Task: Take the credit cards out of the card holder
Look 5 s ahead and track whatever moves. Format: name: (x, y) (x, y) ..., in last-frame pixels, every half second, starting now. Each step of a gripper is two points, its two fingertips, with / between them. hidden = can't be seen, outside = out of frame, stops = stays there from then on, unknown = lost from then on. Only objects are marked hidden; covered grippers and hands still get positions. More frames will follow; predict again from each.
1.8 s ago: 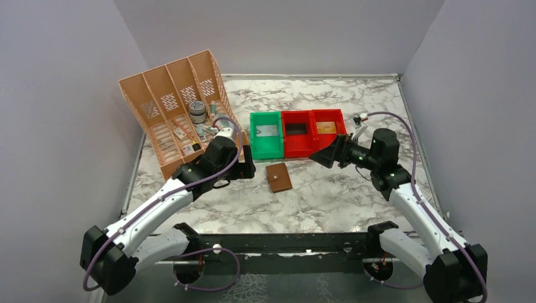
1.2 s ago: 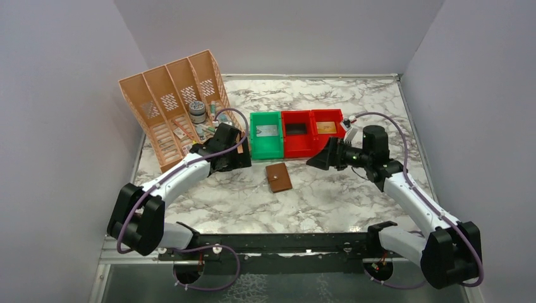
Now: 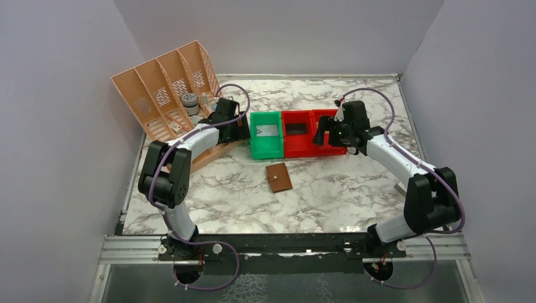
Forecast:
robot's left gripper: (226, 140)/(247, 135) (229, 138)/(249, 134) (234, 132)/(255, 129) (247, 170)/(267, 168) (249, 176)/(268, 173) (251, 177)/(270, 175) (251, 177)/(271, 175) (249, 170)/(269, 168) (243, 172)/(263, 169) (244, 171)/(264, 169) (247, 178)/(265, 175)
robot's right gripper: (314, 141)/(332, 142) (311, 141)/(327, 141) (317, 135)/(332, 137) (307, 152)/(321, 152) (308, 140)/(327, 141) (304, 139)/(324, 139) (303, 145)/(320, 146) (310, 143)/(328, 143) (305, 143)/(323, 143) (303, 145)/(319, 144) (291, 168)/(303, 167)

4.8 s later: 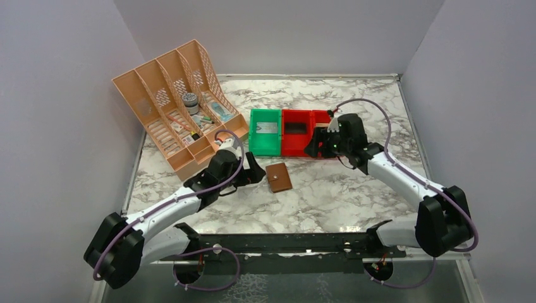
brown leather card holder: (279, 177) (279, 177) (279, 178) (280, 179) (283, 181) (286, 184) stops
robot's left gripper: (245, 175)/(265, 172) (251, 181)/(267, 178) (266, 178)/(272, 177) (271, 181)/(273, 181) (270, 184)/(276, 184) (273, 183)/(284, 184) (278, 185)/(288, 185) (282, 183)/(286, 183) (273, 186)/(276, 186) (267, 186)/(278, 186) (269, 188)/(274, 188)
robot's right gripper: (304, 151)/(317, 150) (285, 177)/(295, 178) (285, 179)/(289, 179) (285, 179)/(291, 180) (289, 180)/(290, 180) (293, 184)/(294, 184) (295, 185)/(296, 185) stops

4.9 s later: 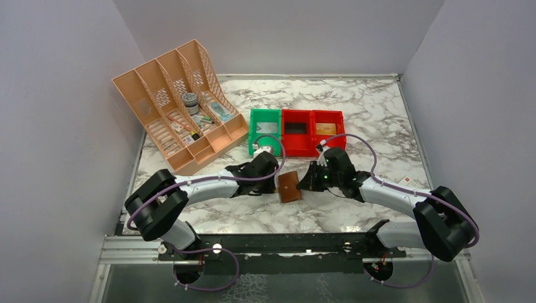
robot's left gripper: (268, 187)/(274, 188) (273, 188)/(273, 188) (279, 187)/(279, 187) (289, 180)/(290, 180) (288, 180)/(289, 180) (270, 190)/(271, 190) (264, 193)/(265, 193) (263, 193)/(263, 193) (262, 194)/(262, 194) (263, 189)/(263, 189) (255, 185)/(269, 185)
robot's right gripper: (298, 186)/(299, 186) (298, 186)/(302, 186) (292, 185)/(304, 185) (286, 185)/(300, 185) (294, 182)/(310, 183) (295, 184)/(310, 185) (286, 188)/(298, 189) (285, 185)/(298, 185) (282, 186)/(293, 185) (276, 188)/(283, 190) (279, 190)/(283, 192)

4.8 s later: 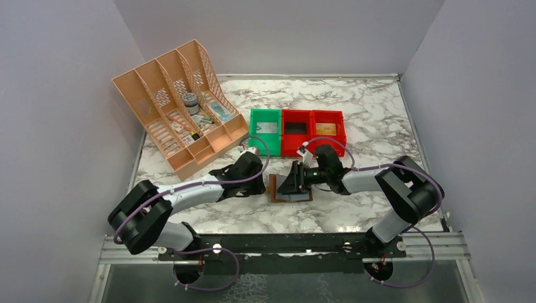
robot's left gripper: (259, 189)/(265, 188) (258, 182)/(275, 181) (267, 181)/(277, 182) (269, 184)/(273, 184) (271, 184)/(274, 185) (269, 188)/(274, 188) stops
robot's right gripper: (278, 191)/(282, 193) (281, 191)/(283, 192) (284, 190)/(286, 191) (297, 179)/(305, 180) (297, 183)/(306, 184) (297, 185)/(305, 186) (293, 187)/(300, 188) (291, 186)/(297, 188) (296, 186)/(304, 188) (296, 189)/(304, 190) (293, 191)/(300, 192)

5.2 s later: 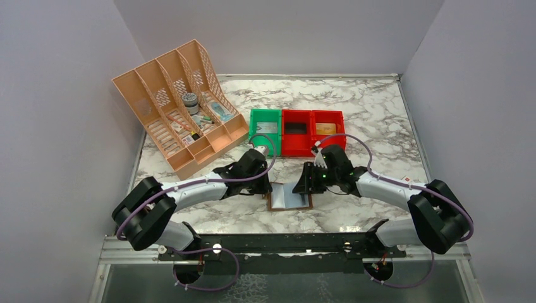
robot's right gripper: (293, 191)/(299, 192) (293, 188)/(298, 188) (288, 187)/(292, 187) (286, 191)/(290, 191) (286, 192)/(291, 193) (286, 190)/(294, 190) (279, 190)/(289, 189) (281, 189)/(292, 187) (292, 181)/(302, 180) (295, 184)/(305, 182) (296, 189)/(305, 188)

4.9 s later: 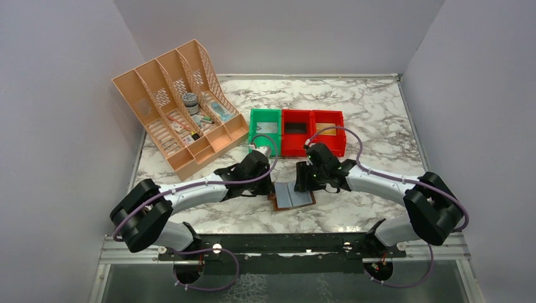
robot's right gripper: (296, 189)/(306, 188) (297, 189)/(306, 188) (296, 190)/(303, 189) (293, 190)/(299, 189) (296, 192)/(306, 191) (297, 192)/(302, 191) (282, 192)/(286, 192) (281, 192)/(289, 191) (296, 192)/(307, 191) stops

